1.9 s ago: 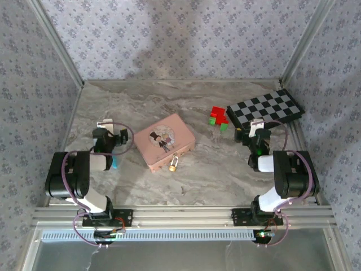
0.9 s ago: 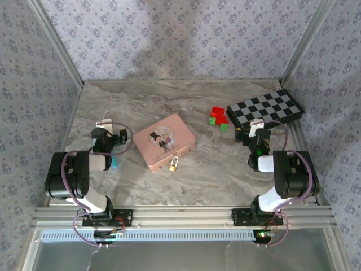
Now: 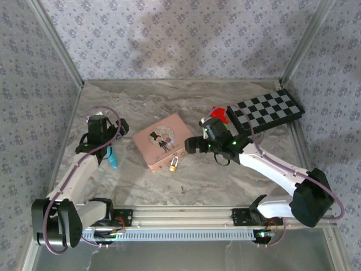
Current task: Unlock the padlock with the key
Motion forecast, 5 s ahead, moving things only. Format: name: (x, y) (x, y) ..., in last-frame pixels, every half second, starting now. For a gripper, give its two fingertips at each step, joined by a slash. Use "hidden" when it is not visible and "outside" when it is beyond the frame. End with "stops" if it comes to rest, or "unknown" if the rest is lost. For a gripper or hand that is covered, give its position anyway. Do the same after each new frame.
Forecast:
pink tin box: (164, 142) (164, 142) (158, 125) (156, 113) stops
brass padlock: (173, 165) (173, 165) (164, 150) (161, 137) stops
robot's left gripper: (105, 133)/(122, 124) (118, 133)/(133, 123) (113, 138)/(127, 127) (129, 140)/(143, 130) (140, 139)/(155, 131) (138, 137)/(153, 128) (134, 138)/(150, 129) stops
robot's right gripper: (188, 144)/(207, 141) (165, 159)/(182, 159) (153, 140)/(166, 142) (159, 128)/(172, 128) (174, 189)/(188, 180) (180, 195)/(190, 189) (182, 196)/(189, 192) (187, 194)/(190, 192) (189, 187)/(192, 185) (181, 194)/(187, 189) (186, 188)/(186, 188)

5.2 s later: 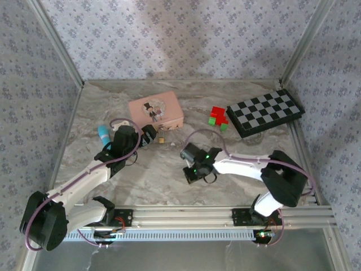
small silver key: hidden hidden (175, 139) (175, 138) (176, 136) (177, 133) (179, 130) (179, 128) (177, 130) (178, 128) (179, 133)
robot's left gripper: (136, 138)/(151, 129) (158, 137)/(169, 130) (168, 132)/(174, 127) (172, 133)/(176, 130) (174, 131)/(174, 131) (177, 122)/(177, 122) (180, 121)/(180, 121) (180, 122)/(180, 122) (177, 121)/(178, 121) (166, 124)/(171, 120) (172, 126)/(176, 123)
robot's right gripper: (189, 177)/(189, 177) (183, 146)/(183, 146) (178, 142)/(179, 142) (178, 140)/(178, 140) (177, 140)/(178, 139) (182, 133)/(186, 131) (180, 128)/(181, 128) (178, 129)/(180, 128) (178, 129)/(178, 129) (180, 129)/(180, 129) (181, 136)/(181, 135)

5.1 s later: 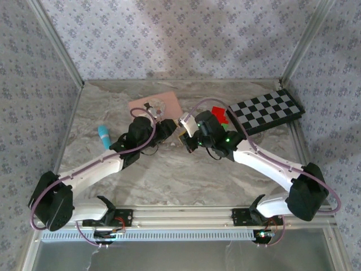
small silver key: (179, 134) (177, 130) (178, 126) (179, 122) (181, 120) (183, 119) (180, 122) stops
robot's left gripper: (172, 127)/(176, 123) (175, 128)/(177, 126) (177, 126)/(178, 124) (176, 122)/(176, 122) (182, 114)/(182, 114) (183, 113)/(183, 113) (181, 113)/(181, 113) (180, 113)/(180, 113) (172, 115)/(180, 113) (180, 119)/(181, 118) (180, 116)/(180, 116)
robot's right gripper: (180, 136)/(181, 136) (178, 135)/(178, 135) (177, 132)/(177, 131) (182, 131)/(186, 127) (188, 121)/(193, 120) (183, 120)/(185, 119) (180, 123)/(182, 122) (181, 122)/(181, 122) (184, 125)/(184, 125) stops

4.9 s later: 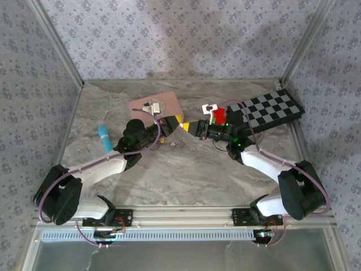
robot's left gripper: (181, 117)/(181, 117) (181, 117)/(181, 117) (169, 117)/(175, 114) (166, 128)/(172, 125) (175, 124)/(180, 121) (182, 122)/(183, 122) (182, 121)/(182, 121) (181, 120)/(181, 120) (181, 119)/(181, 119) (180, 120)/(181, 120) (147, 130)/(155, 124)

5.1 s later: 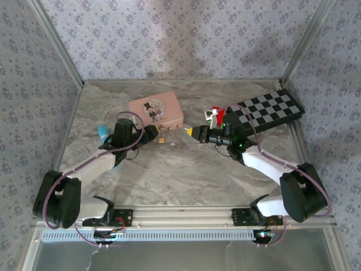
brass padlock: (161, 137) (161, 137) hidden (166, 139) (169, 135) (170, 133) (170, 132) (170, 131) (170, 129) (170, 125) (170, 124)
small silver key: (186, 129) (191, 134) (191, 134) (190, 137) (181, 143) (175, 142) (174, 141) (174, 140) (174, 138) (175, 134) (175, 132)
robot's left gripper: (147, 136)/(156, 130) (153, 136)/(164, 134) (161, 137)/(166, 137) (166, 137)/(167, 136) (170, 133)/(172, 132) (172, 133)/(173, 132) (172, 131)/(173, 130) (172, 132)/(173, 131) (173, 130)/(174, 129) (172, 125)/(173, 124) (172, 123)/(173, 122)
robot's right gripper: (189, 131)/(189, 131) (193, 134)/(193, 134) (193, 134)/(193, 134) (193, 135)/(193, 135) (184, 144)/(184, 144) (177, 142)/(177, 142) (177, 141)/(177, 141) (177, 141)/(177, 142) (177, 140)/(177, 140) (177, 135)/(177, 135) (177, 132)/(177, 132)

